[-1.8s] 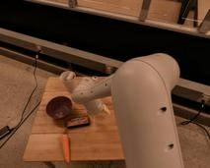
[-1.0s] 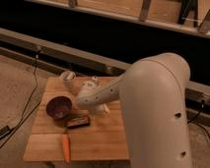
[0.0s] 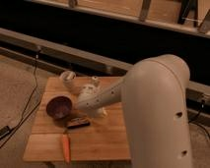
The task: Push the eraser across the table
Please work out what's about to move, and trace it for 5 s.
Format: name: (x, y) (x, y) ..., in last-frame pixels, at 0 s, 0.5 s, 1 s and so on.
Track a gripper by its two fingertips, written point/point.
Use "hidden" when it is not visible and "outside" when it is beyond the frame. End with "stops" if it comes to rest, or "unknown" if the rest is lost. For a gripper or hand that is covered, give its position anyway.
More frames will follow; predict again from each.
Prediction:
orange and black eraser: (78, 122) (78, 122) (75, 124) (71, 124) (67, 126) (64, 127) (61, 129) (58, 129) (52, 130) (49, 132) (47, 132)
robot's right gripper: (89, 122)/(105, 116) (88, 122)/(104, 116) (85, 122)/(101, 116) (81, 123)/(97, 116) (79, 123)/(95, 117) (75, 125)/(91, 118) (71, 126)/(87, 119) (68, 127)/(85, 120) (65, 128)/(81, 121) (61, 130)/(77, 121) (59, 129)/(74, 119)

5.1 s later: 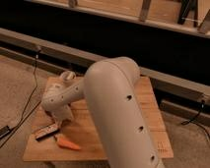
orange and black eraser: (47, 132) (45, 133) (44, 134) (44, 134) (44, 134) (44, 134) (44, 134) (44, 134) (41, 135) (36, 138) (30, 140)
robot's right gripper: (58, 128)/(74, 119) (55, 128)/(71, 118) (57, 128)/(73, 118) (56, 131)/(72, 121) (54, 133)/(70, 122) (54, 133)/(70, 122) (54, 133)/(70, 122) (54, 131)/(70, 121) (55, 129)/(70, 118) (51, 133)/(66, 121) (41, 136)/(56, 122)

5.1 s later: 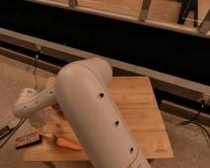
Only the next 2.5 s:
orange and black eraser: (29, 141) (24, 142) hidden hidden hidden hidden
robot's right gripper: (39, 136)/(54, 122) (34, 138)/(48, 122) (31, 138)/(45, 122) (30, 136)/(43, 120) stops

